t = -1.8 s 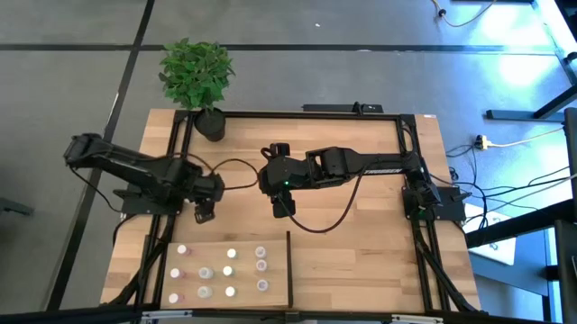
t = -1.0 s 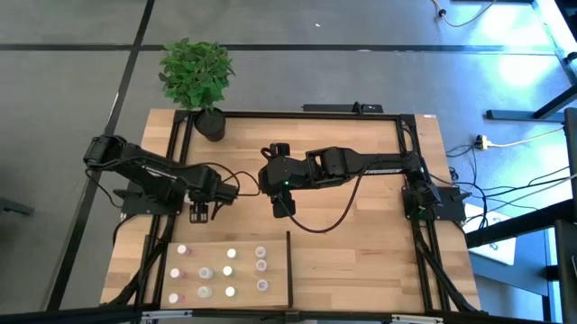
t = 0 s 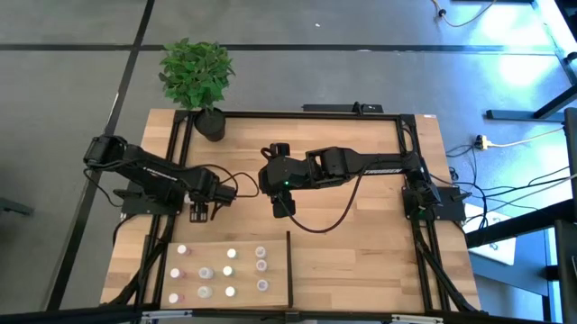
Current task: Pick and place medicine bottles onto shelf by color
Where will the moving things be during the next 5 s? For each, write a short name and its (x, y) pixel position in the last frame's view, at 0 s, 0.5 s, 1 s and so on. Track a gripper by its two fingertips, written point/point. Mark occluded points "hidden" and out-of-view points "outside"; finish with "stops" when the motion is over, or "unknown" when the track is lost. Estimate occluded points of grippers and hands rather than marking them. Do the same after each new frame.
white medicine bottle: hidden hidden (190, 200) (190, 200) (190, 200) (191, 199) hidden hidden hidden (221, 194) (226, 192)
robot's left gripper: (199, 193)/(199, 205) (200, 191)/(200, 202) (198, 191)/(199, 203) (200, 192)/(200, 204) (197, 192)/(199, 203) (199, 195)/(200, 201) (212, 191)/(214, 197) (219, 191)/(223, 197) (218, 197)/(222, 202) (225, 190)/(228, 195) (229, 187)/(233, 192)

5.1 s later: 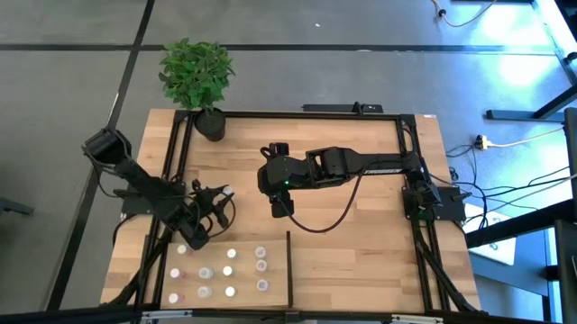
robot's left gripper: (230, 188)/(234, 193) (230, 188)/(234, 193) (233, 189)/(237, 193) (234, 188)/(239, 193) (232, 188)/(241, 197) (234, 192)/(242, 205) (230, 187)/(238, 201) (229, 186)/(234, 200) (233, 186)/(239, 199) stops

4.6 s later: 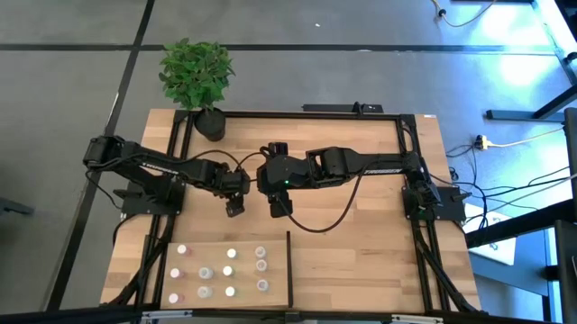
robot's left gripper: (236, 187)/(241, 200) (236, 189)/(239, 197) (235, 190)/(238, 196) (223, 194)/(225, 201) (212, 200)/(215, 207) (207, 211)/(209, 218) (206, 223)/(207, 230) (208, 236)/(209, 244) (207, 241)/(208, 249) (208, 244)/(209, 252) (208, 243)/(210, 253)
robot's right gripper: (259, 190)/(258, 170) (259, 190)/(258, 170) (259, 190)/(258, 170) (259, 190)/(258, 170) (258, 189)/(258, 170) (261, 215)/(254, 196) (265, 225)/(255, 207) stops

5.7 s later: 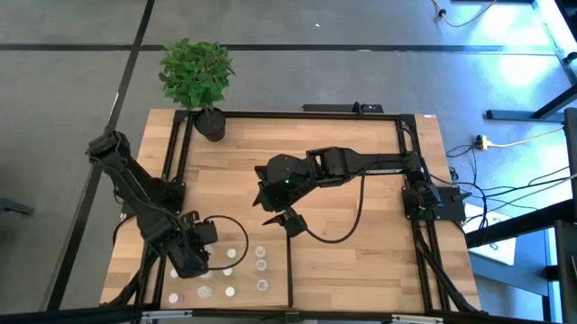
robot's left gripper: (207, 240)/(210, 254) (206, 216)/(208, 225) (200, 181)/(201, 181) (192, 159)/(192, 159) (194, 160)/(194, 160) (198, 170)/(198, 170) (193, 203)/(193, 203) (206, 215)/(206, 215) (207, 214)/(206, 214) (210, 218)/(210, 218) (211, 220)/(211, 220)
robot's right gripper: (263, 225)/(254, 207) (263, 225)/(254, 207) (263, 225)/(254, 207) (261, 213)/(256, 198) (278, 188)/(278, 188) (292, 175)/(292, 175) (306, 174)/(306, 174) (330, 172)/(330, 171) (348, 183)/(348, 182) (354, 192)/(354, 192) (356, 197)/(356, 197)

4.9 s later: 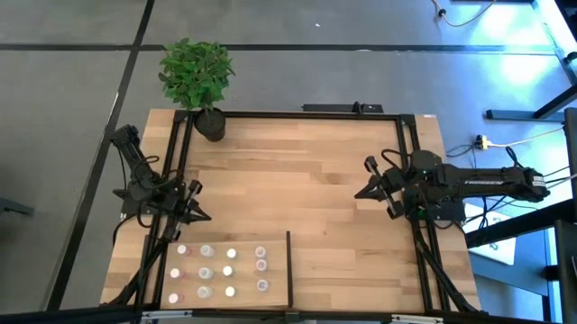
robot's right gripper: (355, 197)/(355, 196) (367, 197)/(367, 196) (359, 196)/(359, 196) stops

